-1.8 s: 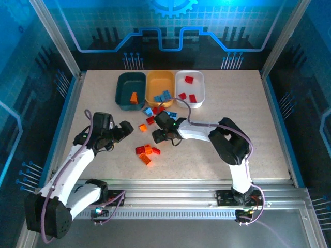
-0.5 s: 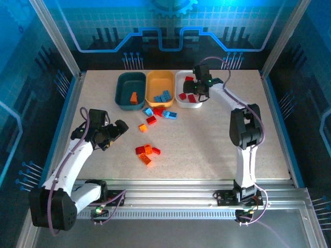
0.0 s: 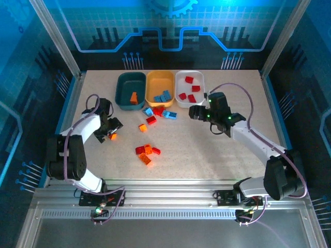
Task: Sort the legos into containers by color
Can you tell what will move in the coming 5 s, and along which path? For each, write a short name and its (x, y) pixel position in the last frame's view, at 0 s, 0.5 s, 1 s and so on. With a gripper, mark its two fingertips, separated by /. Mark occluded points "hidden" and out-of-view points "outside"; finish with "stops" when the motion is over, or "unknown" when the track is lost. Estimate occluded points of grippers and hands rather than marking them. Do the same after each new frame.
small orange lego brick: (113, 136) (113, 136) (114, 134) (128, 100) (135, 94) (139, 94) stops
small orange lego brick: (143, 128) (143, 128) (143, 128) (143, 128) (143, 128) (143, 128) (143, 128) (143, 128) (142, 128) (139, 113) (137, 102)
robot's left gripper: (106, 138)/(118, 129) (109, 139)/(115, 133) (113, 136)/(118, 132) (125, 98)/(130, 94) (127, 92)/(138, 84) (129, 120)/(142, 109) (129, 140)/(143, 133) (137, 126)/(151, 120) (138, 128)/(146, 125) (137, 123)/(142, 121) (130, 83)/(134, 80)
robot's right gripper: (192, 110)/(205, 111) (195, 122)/(208, 122) (197, 121)/(210, 122) (194, 124)/(207, 124) (190, 124)/(203, 123) (187, 126)/(201, 124) (188, 124)/(202, 122) (189, 123)/(203, 122) (189, 124)/(204, 122) (191, 123)/(206, 122) (209, 121)/(227, 125)

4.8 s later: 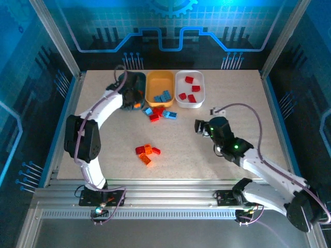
small orange lego brick: (137, 104) (138, 100) (139, 96) (141, 92) stops
red lego brick: (156, 151) (156, 151) (156, 151) (156, 151) hidden hidden hidden hidden (187, 96) stops
robot's left gripper: (133, 103)/(138, 101) (131, 86)/(135, 83) (129, 93)/(140, 85) (126, 94)/(137, 81) (132, 104)/(141, 91) (132, 104)/(141, 90) (137, 104)/(145, 90) (138, 103)/(146, 90) (134, 104)/(142, 91) (128, 104)/(136, 91) (128, 105)/(136, 91)
robot's right gripper: (200, 120)/(217, 120) (208, 123)/(226, 126) (204, 124)/(222, 126) (156, 142)/(168, 133) (155, 155)/(163, 146) (161, 150)/(163, 147) (184, 97)/(187, 96) (187, 90)/(196, 89) (149, 137)/(163, 130) (143, 152)/(153, 146) (149, 145)/(154, 142)

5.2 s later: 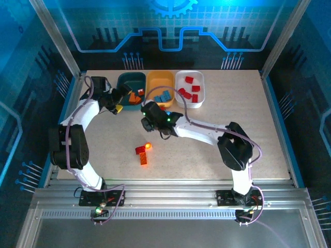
long orange lego brick: (143, 159) (143, 159) (143, 159) (143, 159) hidden hidden hidden hidden hidden (137, 92) (136, 99)
robot's left gripper: (122, 106)/(130, 92) (120, 109)/(128, 95) (116, 108)/(123, 93) (116, 104)/(124, 90) (131, 105)/(138, 90) (132, 105)/(139, 91) (133, 101)/(140, 87) (132, 97)/(140, 83) (117, 102)/(122, 87) stops
robot's right gripper: (146, 122)/(151, 119) (137, 103)/(142, 101) (132, 96)/(143, 91) (141, 110)/(154, 105) (135, 169)/(149, 160) (144, 160)/(149, 158) (162, 156)/(167, 153) (171, 133)/(177, 131) (140, 103)/(145, 102) (136, 97)/(140, 95) (134, 96)/(144, 91)

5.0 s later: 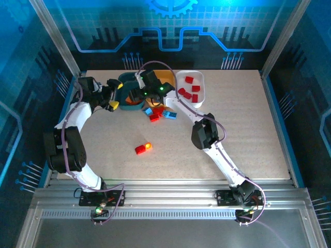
red lego brick: (140, 149) (140, 149) (140, 149) (141, 147) (143, 143) (144, 139) (145, 138) (149, 143) (149, 144) (160, 129) hidden
shiny orange lego piece: (148, 146) (148, 146) (148, 146) (149, 145) (151, 144) (153, 142) (154, 142) (155, 147) stops
robot's left gripper: (118, 102)/(121, 86) (126, 107)/(134, 93) (129, 146)/(141, 140) (126, 160)/(139, 157) (131, 147)/(143, 144) (135, 138)/(149, 136) (138, 134)/(149, 133) (143, 141)/(153, 140) (146, 142)/(154, 142) (153, 135)/(158, 135) (185, 95)/(189, 95)
robot's right gripper: (131, 95)/(142, 91) (158, 109)/(170, 105) (176, 132)/(188, 128) (177, 131)/(190, 127) (180, 131)/(193, 127) (182, 132)/(196, 128) (185, 131)/(198, 128) (185, 132)/(198, 128) (185, 133)/(199, 129) (193, 127)/(207, 125) (215, 125)/(230, 129)

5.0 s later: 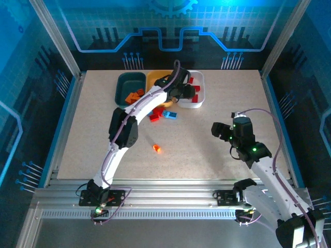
small blue lego brick: (165, 114) (165, 114) (165, 114) hidden hidden hidden hidden hidden hidden hidden (163, 96)
robot's left gripper: (187, 94)/(192, 94) (184, 91)/(197, 89) (135, 113)/(148, 104) (122, 131)/(132, 118) (122, 132)/(132, 120) (122, 132)/(132, 120) (125, 134)/(134, 122) (131, 135)/(140, 124) (135, 136)/(145, 126) (135, 140)/(144, 129) (135, 140)/(144, 129)
robot's right gripper: (216, 125)/(230, 129) (213, 126)/(227, 129) (171, 117)/(185, 114) (161, 113)/(172, 109) (162, 115)/(170, 112) (163, 118)/(168, 115) (160, 103)/(165, 101) (158, 95)/(170, 91) (163, 117)/(175, 110) (168, 121)/(174, 118) (167, 121)/(171, 118)

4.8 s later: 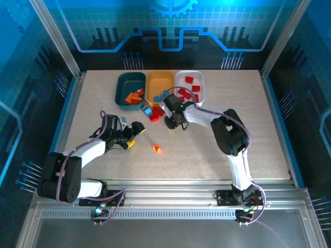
red lego brick: (154, 118) (154, 118) (154, 118) hidden hidden hidden hidden (190, 90) stops
robot's left gripper: (135, 140)/(144, 129) (135, 140)/(144, 129) (134, 142)/(144, 131) (132, 142)/(142, 131) (129, 144)/(139, 132) (129, 144)/(139, 133) (140, 140)/(150, 131) (141, 140)/(151, 131) (137, 139)/(147, 130) stops
robot's right gripper: (170, 124)/(174, 122) (164, 102)/(169, 100) (159, 99)/(171, 93) (149, 120)/(164, 115) (149, 120)/(159, 117) (156, 124)/(163, 122) (186, 92)/(193, 92) (179, 98)/(192, 96) (156, 113)/(168, 107) (157, 111)/(167, 107) (158, 112)/(164, 109)

